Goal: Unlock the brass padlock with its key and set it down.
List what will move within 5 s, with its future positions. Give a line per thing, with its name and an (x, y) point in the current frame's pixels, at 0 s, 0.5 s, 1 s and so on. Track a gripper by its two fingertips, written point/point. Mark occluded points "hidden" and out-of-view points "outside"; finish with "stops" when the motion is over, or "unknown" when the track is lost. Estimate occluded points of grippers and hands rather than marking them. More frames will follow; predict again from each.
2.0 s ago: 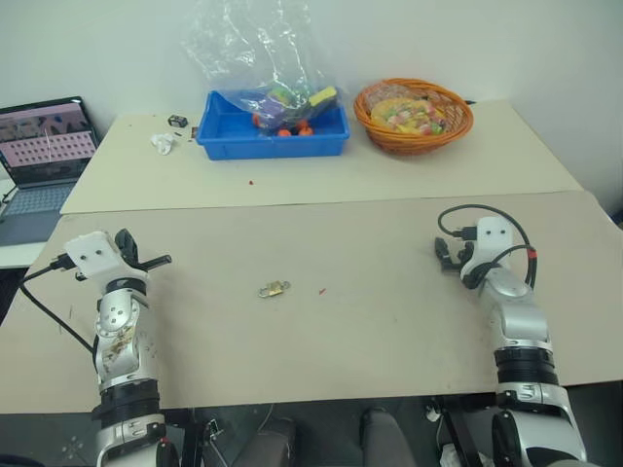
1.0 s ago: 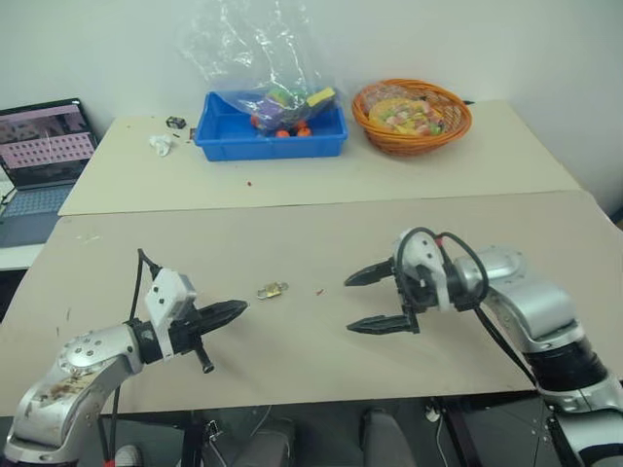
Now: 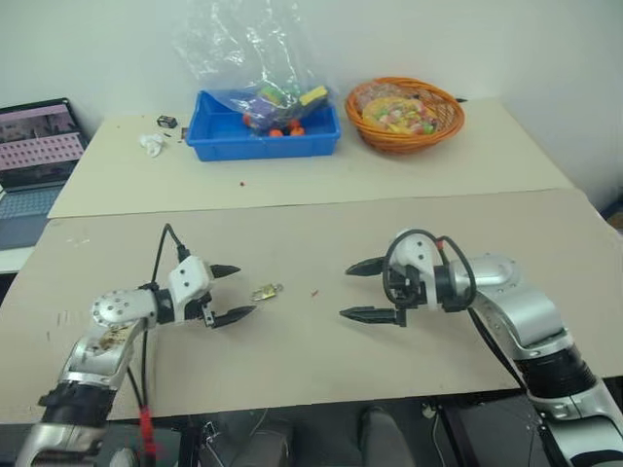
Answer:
brass padlock: (265, 293) (262, 293) (267, 292) (266, 292) (266, 290) (277, 277) (278, 275) (281, 276) (280, 275) (275, 271) (265, 262)
small silver key: (278, 288) (275, 288) (280, 287) (280, 288) (281, 287) (295, 271) (296, 270) (299, 271) (297, 271) (293, 267) (282, 259)
left gripper: (241, 270)/(257, 306) (255, 275)/(265, 314) (263, 275)/(274, 311) (268, 280)/(276, 307) (271, 283)/(276, 294) (285, 267)/(289, 280) (285, 264)/(288, 279) (289, 265)/(291, 281) (287, 263)/(290, 280) (282, 260)/(285, 276) (272, 252)/(274, 268)
right gripper: (339, 312)/(345, 272) (339, 309)/(349, 270) (341, 306)/(353, 268) (342, 298)/(356, 259) (340, 290)/(353, 252) (334, 273)/(349, 240) (305, 279)/(316, 252) (292, 279)/(306, 257) (295, 274)/(299, 266) (291, 268)/(292, 266) (278, 259)/(280, 258)

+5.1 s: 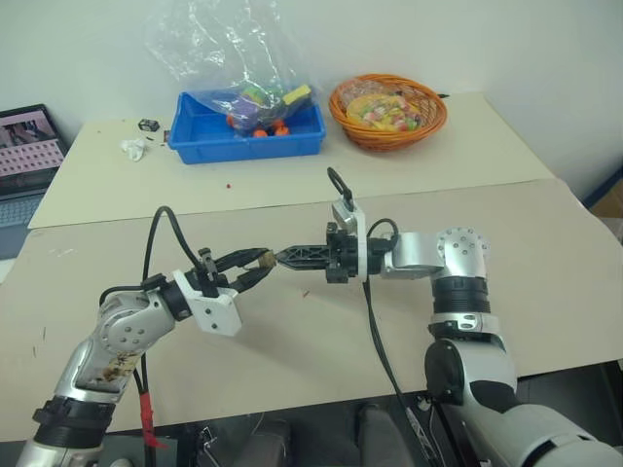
brass padlock: (263, 261) (270, 265) (279, 270) (282, 271) (282, 271) (284, 269) (292, 264) (298, 265) (302, 278) (303, 289) (296, 287)
left gripper: (270, 250)/(272, 267) (277, 254)/(279, 270) (287, 258)/(289, 275) (291, 260)/(292, 278) (290, 259)/(291, 278) (286, 260)/(290, 280) (282, 264)/(289, 287) (280, 276)/(286, 289) (284, 282)/(288, 289) (287, 287)/(289, 289) (285, 287)/(286, 290)
right gripper: (275, 257)/(277, 257) (279, 263)/(281, 262) (284, 270)/(288, 269) (279, 273)/(284, 271) (276, 272)/(281, 271) (281, 269)/(285, 268) (293, 264)/(296, 263) (301, 267)/(303, 264) (305, 282)/(307, 277) (306, 293)/(308, 288) (298, 290)/(302, 286)

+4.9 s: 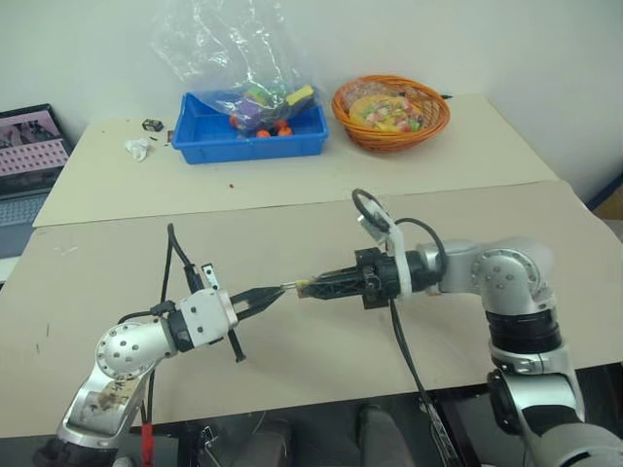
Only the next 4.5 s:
brass padlock: (298, 288) (286, 282) (291, 268) (292, 283) (295, 285) (302, 267) (310, 280) (313, 296) (315, 298) (318, 298)
right gripper: (301, 291)/(304, 287) (289, 285)/(293, 282) (295, 270)/(298, 268) (295, 287)/(299, 283) (299, 291)/(302, 287) (306, 271)/(308, 269) (314, 281)/(316, 281) (314, 296)/(318, 300) (319, 294)/(330, 300) (361, 319)/(368, 300)

